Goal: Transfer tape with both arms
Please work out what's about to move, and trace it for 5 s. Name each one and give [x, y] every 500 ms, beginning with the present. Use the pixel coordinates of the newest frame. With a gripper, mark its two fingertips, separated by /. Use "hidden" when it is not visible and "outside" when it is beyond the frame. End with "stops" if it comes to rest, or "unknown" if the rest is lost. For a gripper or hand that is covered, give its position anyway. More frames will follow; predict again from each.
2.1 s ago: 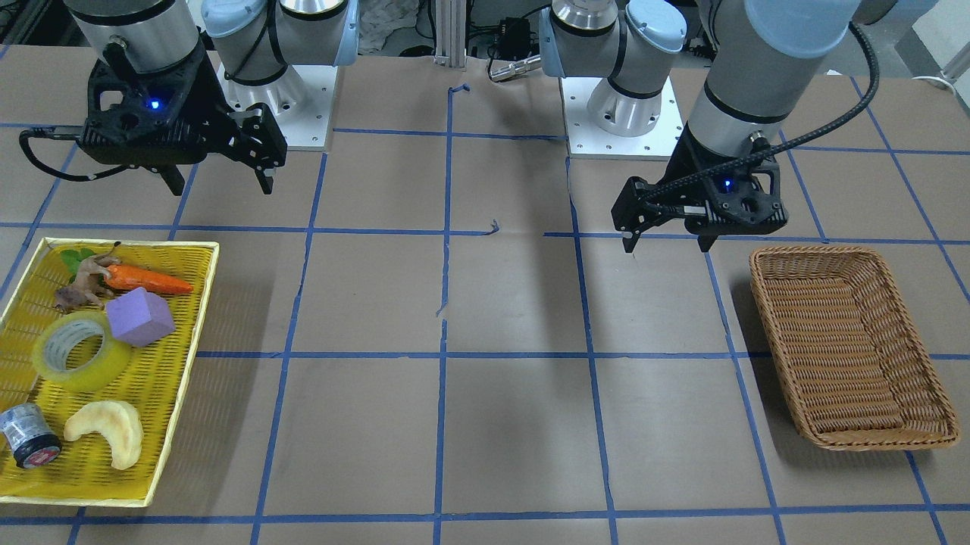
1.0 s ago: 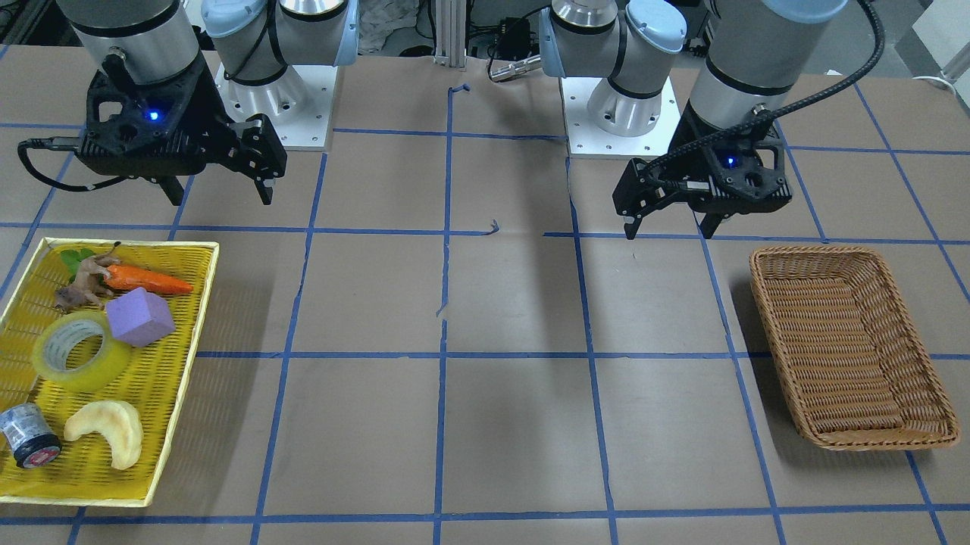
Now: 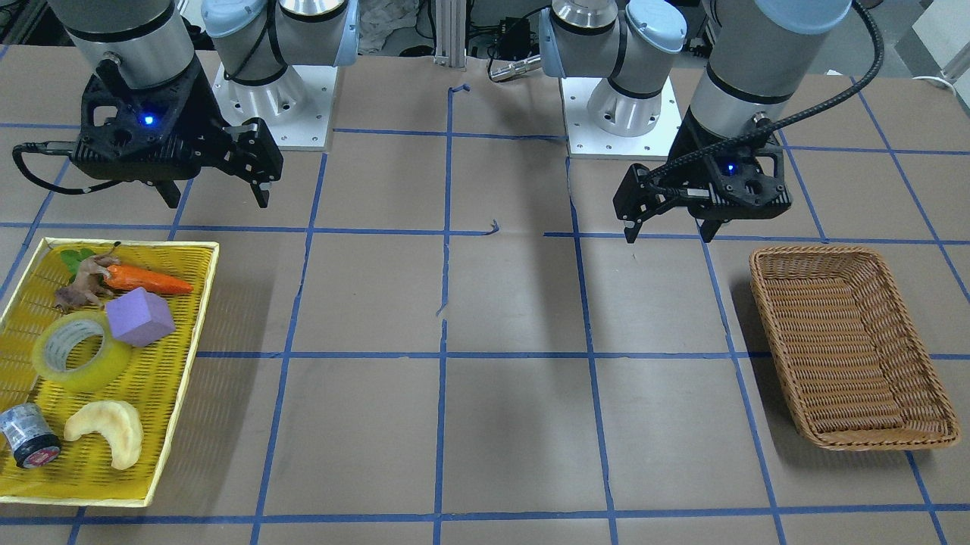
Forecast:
robot's right gripper: [263, 204]/[182, 205] [259, 208]/[177, 209] [258, 209]/[176, 210] [260, 211]/[177, 212] [262, 213]/[179, 215] [261, 213]/[179, 216] [235, 226]/[151, 234] [99, 286]/[16, 317] [40, 345]/outside [67, 350]/[14, 384] [69, 357]/[44, 373]

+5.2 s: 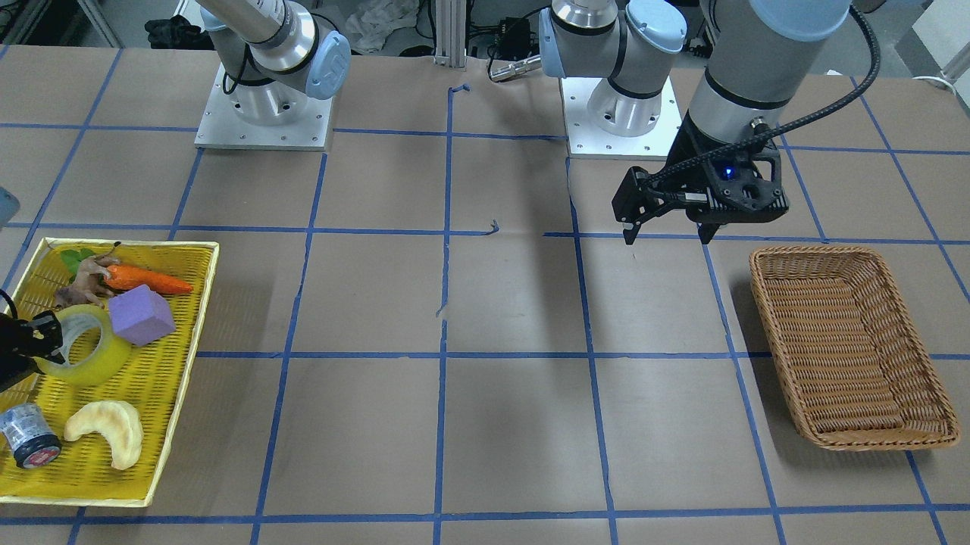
yellow tape roll: [83, 345] [58, 361] [107, 378] [207, 394] [303, 410] [399, 425] [436, 431] stops
robot's left gripper: [699, 239]/[630, 240] [698, 239]/[630, 240] [699, 239]/[631, 240] [695, 239]/[628, 240] [694, 240]/[627, 241] [695, 240]/[627, 241] [696, 240]/[629, 241] [696, 240]/[629, 242] [708, 253]/[641, 257] [676, 334]/[613, 340] [583, 396]/[524, 400]
robot's right gripper: [57, 363]/[44, 371] [7, 375]/outside [91, 395]/[73, 401] [302, 388]/[287, 392] [399, 393]/[385, 396] [415, 430]/[402, 434] [432, 425]/[397, 433] [405, 370]/[336, 383] [290, 253]/[209, 260] [279, 198]/[198, 203] [280, 197]/[199, 202]

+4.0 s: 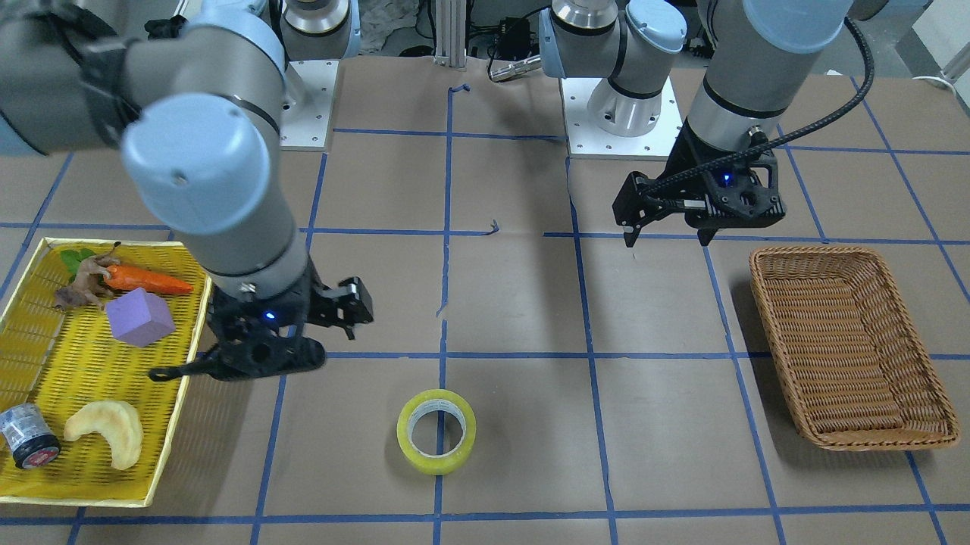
yellow tape roll: [436, 431] [436, 431] [436, 431] [436, 431] [436, 431] [436, 434] [488, 424] [640, 390] [792, 355] [866, 339] [858, 341]
robot's left gripper: [707, 249]/[640, 253] [681, 329]/[617, 335] [588, 394]/[529, 398] [525, 411]/[468, 415] [501, 418]/[446, 422] [476, 430]/[460, 431] [497, 430]/[482, 432] [663, 406]/[646, 407] [863, 351]/[848, 353] [933, 327]/[920, 327] [876, 339]/[864, 340]
robot's right gripper: [293, 261]/[212, 269] [279, 199]/[198, 204] stops

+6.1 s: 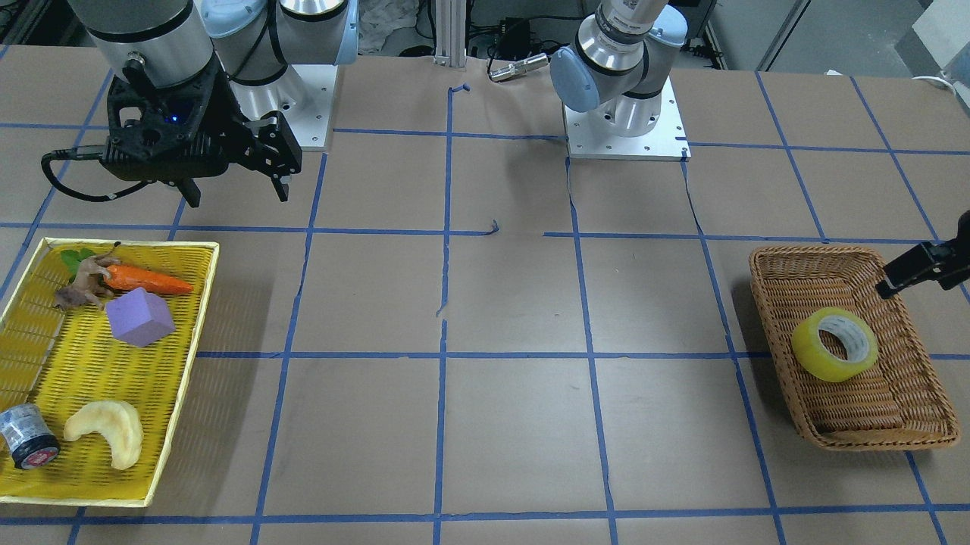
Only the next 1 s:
robot's left gripper: [938, 286]/[882, 294] [847, 259]/[776, 267] [748, 252]/[671, 250]

